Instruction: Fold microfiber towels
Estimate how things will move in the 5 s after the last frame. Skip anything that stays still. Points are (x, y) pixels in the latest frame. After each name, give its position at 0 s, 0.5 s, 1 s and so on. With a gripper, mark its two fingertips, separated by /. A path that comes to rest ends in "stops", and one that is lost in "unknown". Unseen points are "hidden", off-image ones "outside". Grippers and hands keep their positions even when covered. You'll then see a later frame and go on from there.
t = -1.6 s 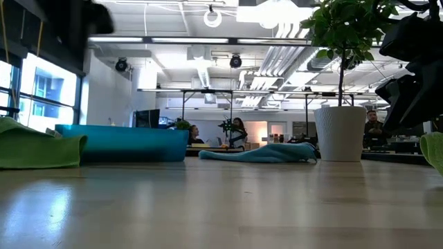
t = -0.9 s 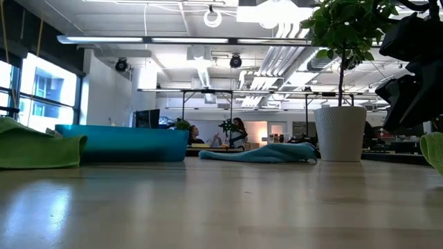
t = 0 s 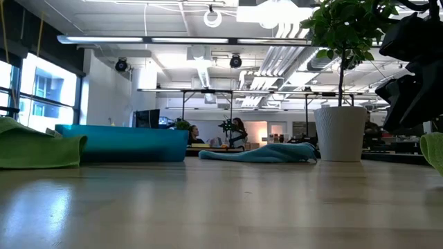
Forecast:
orange microfiber towel: hidden hidden hidden (232, 197) (236, 196) (245, 194) (254, 191) (260, 190) (260, 190) (260, 190) (263, 189)
robot's left gripper: outside outside (231, 146)/(230, 138) (211, 38)/(175, 21) (140, 116)/(108, 113) (222, 133)/(205, 134) (275, 121)/(272, 122) (250, 119)/(242, 117) (203, 140)/(192, 138) (197, 139)/(184, 137) (206, 128)/(195, 126)
robot's right gripper: (402, 127)/(387, 130) (402, 127)/(387, 130) (402, 127)/(387, 130) (402, 127)/(387, 130) (402, 127)/(387, 130) (347, 55)/(343, 71) (326, 27)/(326, 48) (334, 41)/(333, 68) (358, 127)/(363, 144) (379, 158)/(384, 167) (392, 175)/(393, 177)

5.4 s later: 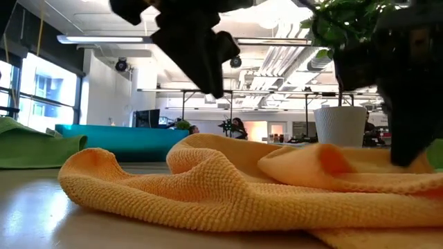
orange microfiber towel: (267, 188) (280, 187) (294, 186) (304, 185) (293, 186) (254, 187) (239, 188) (239, 188) (238, 188) (235, 190) (211, 183)
robot's left gripper: (220, 89)/(212, 85) (266, 76)/(262, 72) (251, 91)/(245, 88) (212, 145)/(202, 142) (135, 187)/(118, 186) (52, 158)/(29, 157) (114, 137)/(99, 137) (233, 109)/(233, 106) (261, 138)/(263, 137) (237, 163)/(240, 165) (220, 142)/(222, 142)
robot's right gripper: (398, 167)/(398, 167) (392, 75)/(392, 75) outside/(442, 73) (427, 69)/(423, 72) (409, 55)/(410, 65) (397, 57)/(399, 66) (364, 116)/(372, 116) (442, 87)/outside (441, 106)/outside (419, 108)/(429, 111) (390, 109)/(402, 108)

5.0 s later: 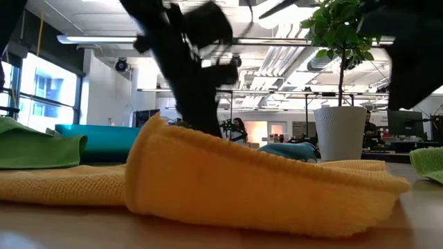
orange microfiber towel: (211, 183) (211, 183) (211, 183) (213, 182) (217, 181) (220, 180) (231, 178) (246, 175) (233, 136) (220, 85) (227, 73)
robot's left gripper: (220, 142)/(222, 142) (193, 105)/(192, 102) (195, 83)/(194, 77) (202, 83)/(200, 79) (225, 112)/(223, 111) (237, 152)/(237, 152) (222, 163)/(220, 163) (219, 139)/(219, 139) (217, 50)/(217, 50) outside outside
robot's right gripper: (390, 109)/(402, 108) (362, 151)/(377, 153) (354, 168)/(366, 173) (363, 172)/(366, 174) (357, 157)/(357, 157) (352, 152)/(352, 152) (347, 154)/(347, 154) (341, 148)/(341, 148) (317, 88)/(317, 88) (291, 12)/(291, 12) outside

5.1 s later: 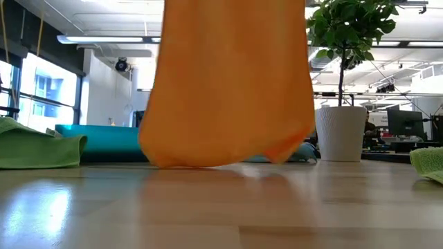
orange microfiber towel: (230, 73) (230, 55) (230, 74) (237, 81) (244, 99) (257, 95) (237, 116) (229, 137) (225, 158) (225, 158) (225, 163)
robot's left gripper: outside outside outside outside (181, 15)/(181, 15) outside outside (176, 85)/(176, 85) (183, 105)/(183, 105) (183, 110)/(183, 110) (166, 113)/(168, 116)
robot's right gripper: outside outside outside (289, 16)/(289, 16) (319, 29)/(319, 29) (396, 24)/(396, 24) (389, 37)/(389, 38) (324, 116)/(324, 116) (296, 129)/(296, 129) (293, 130)/(293, 130) (298, 128)/(296, 125)

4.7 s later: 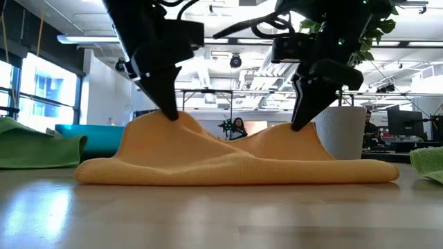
orange microfiber towel: (225, 158) (225, 166) (225, 166) (192, 172) (181, 175) (188, 174) (194, 174) (194, 174) (198, 174) (217, 175) (237, 175)
robot's left gripper: (174, 113)/(175, 113) (154, 120)/(158, 121) (157, 128)/(157, 126) (108, 173)/(103, 175) (99, 170)/(95, 168) (102, 170)/(99, 168) (103, 170)/(101, 167) (133, 130)/(130, 126) (115, 142)/(108, 142) (103, 161)/(97, 163) (112, 156)/(110, 156)
robot's right gripper: (294, 130)/(293, 129) (300, 131)/(298, 130) (298, 162)/(294, 157) (314, 168)/(309, 162) (269, 128)/(269, 128) (257, 161)/(258, 160) (264, 163)/(266, 162) (308, 144)/(314, 146) (346, 151)/(362, 154) (351, 180)/(369, 181) (375, 183)/(378, 183)

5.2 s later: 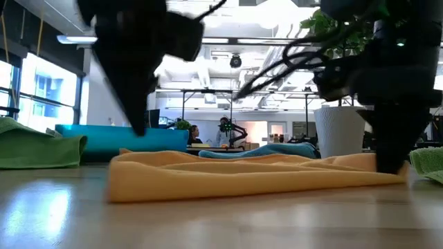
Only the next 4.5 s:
orange microfiber towel: (246, 176) (275, 176) (250, 169) (207, 163) (147, 153) (166, 168) (218, 162) (234, 178) (221, 199) (221, 199)
robot's left gripper: (142, 127)/(142, 123) (199, 12)/outside outside outside outside outside outside (96, 55)/(87, 43) (99, 143)/(88, 141) (120, 173)/(115, 174)
robot's right gripper: (390, 182)/(390, 182) (403, 158)/(403, 158) (328, 108)/(328, 109) (225, 79)/(225, 80) (103, 89)/(104, 90) (253, 97)/(253, 98) (394, 99)/(393, 100) outside outside (406, 124)/(399, 128)

